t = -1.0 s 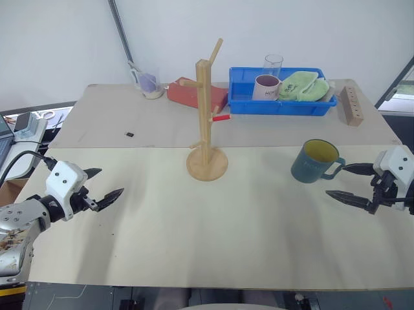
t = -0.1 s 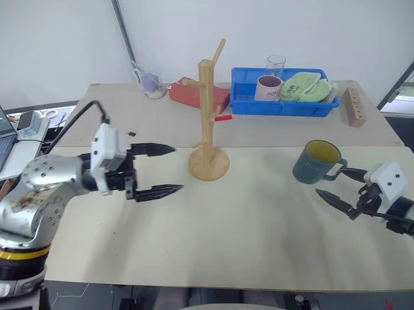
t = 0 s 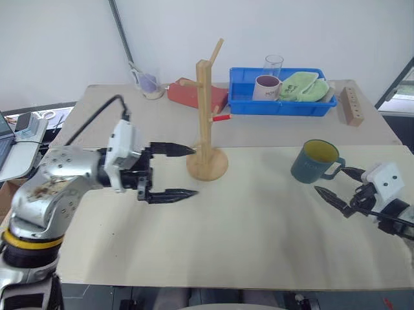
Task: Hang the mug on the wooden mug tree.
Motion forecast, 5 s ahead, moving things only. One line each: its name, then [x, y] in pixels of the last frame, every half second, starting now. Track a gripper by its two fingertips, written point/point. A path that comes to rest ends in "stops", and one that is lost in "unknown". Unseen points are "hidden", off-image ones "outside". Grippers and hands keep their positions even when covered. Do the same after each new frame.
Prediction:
teal mug with yellow-green interior: [316, 161] [316, 161] [316, 161] [316, 161] [313, 166] [312, 165] [310, 165] [310, 167] [274, 145] [247, 145] [232, 136]
left gripper: [196, 152]/[199, 192] [237, 163]/[232, 205] [237, 163]/[232, 205] [237, 162]/[232, 203] [234, 163]/[230, 203] [234, 161]/[231, 202] [235, 160]/[233, 201] [235, 159]/[234, 200] [175, 150]/[186, 181] [175, 145]/[186, 176] [180, 142]/[192, 175]
right gripper: [340, 169]/[314, 186] [344, 172]/[323, 174] [347, 167]/[329, 169] [339, 163]/[329, 168] [334, 163]/[325, 172] [331, 164]/[324, 171] [329, 164]/[320, 172] [328, 163]/[316, 176] [285, 120]/[282, 137] [252, 118]/[249, 136] [235, 108]/[233, 130]

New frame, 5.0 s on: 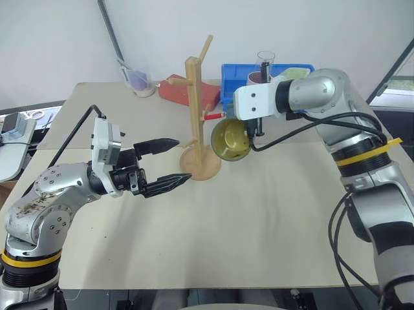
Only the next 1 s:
teal mug with yellow-green interior: [232, 136] [221, 133] [211, 140]
left gripper: [180, 142]/[192, 175] [180, 134]/[195, 166] [174, 130]/[190, 161]
right gripper: [235, 108]/[233, 130] [223, 105]/[221, 128] [225, 86]/[226, 122]

